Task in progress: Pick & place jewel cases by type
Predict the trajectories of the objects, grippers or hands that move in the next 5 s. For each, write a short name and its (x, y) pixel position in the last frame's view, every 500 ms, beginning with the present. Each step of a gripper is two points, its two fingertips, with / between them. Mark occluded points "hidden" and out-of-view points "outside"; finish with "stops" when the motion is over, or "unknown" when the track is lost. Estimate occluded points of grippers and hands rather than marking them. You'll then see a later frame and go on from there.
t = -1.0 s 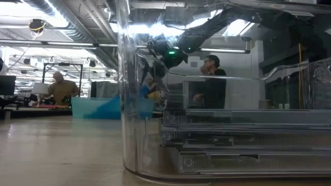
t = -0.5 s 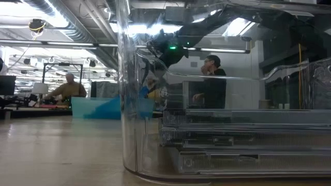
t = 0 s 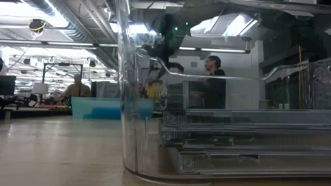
robot's left gripper: outside outside outside outside (94, 8)/(94, 8) outside (87, 45)/(87, 45) (90, 52)/(90, 52) stops
robot's right gripper: (147, 71)/(156, 76) (154, 36)/(161, 38) outside outside outside outside outside outside (252, 14)/(252, 14) (262, 23)/(262, 23) (265, 30)/(265, 30)

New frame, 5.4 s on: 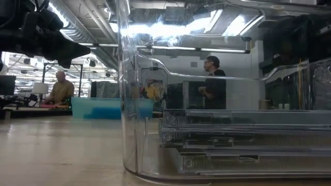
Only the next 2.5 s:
robot's right gripper: (267, 37)/(267, 37) (266, 41)/(266, 41) (276, 34)/(275, 35) (279, 33)/(278, 34) stops

